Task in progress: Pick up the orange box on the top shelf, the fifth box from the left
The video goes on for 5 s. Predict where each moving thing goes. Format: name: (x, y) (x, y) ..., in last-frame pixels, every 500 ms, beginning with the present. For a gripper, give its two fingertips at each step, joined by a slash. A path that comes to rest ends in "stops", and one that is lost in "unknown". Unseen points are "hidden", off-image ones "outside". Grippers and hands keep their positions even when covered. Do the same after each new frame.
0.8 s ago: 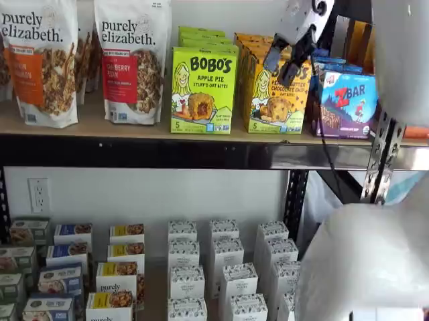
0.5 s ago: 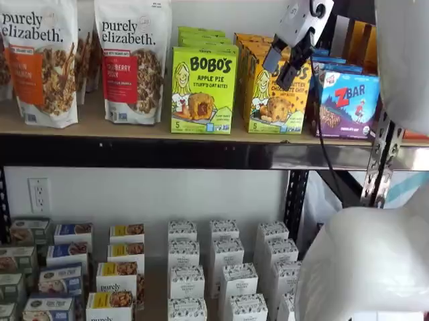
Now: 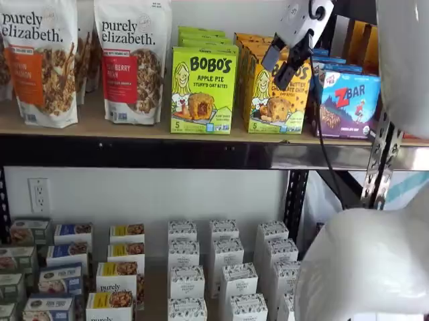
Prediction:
robot gripper: (266, 68)/(280, 88) (267, 58)/(277, 79) (267, 48)/(275, 71) (267, 37)/(273, 63) (271, 44)/(277, 69) (275, 50)/(282, 75) (279, 56)/(286, 82) (281, 58)/(291, 83) (284, 60)/(296, 86) (286, 62)/(297, 89) (285, 65)/(296, 92)

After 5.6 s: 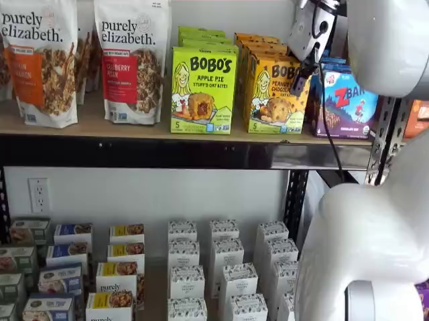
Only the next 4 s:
orange Bobo's peanut butter box: (278, 93) (278, 93) (279, 93) (279, 93) (280, 93) (279, 93) (279, 92) (286, 93) (291, 94)
robot gripper: (284, 68)/(295, 95) (284, 69)/(294, 94) (284, 71)/(294, 94) (284, 71)/(293, 94) (284, 72)/(292, 94) (284, 71)/(291, 93) (284, 71)/(290, 92) (290, 70)/(298, 90) (295, 70)/(304, 91)

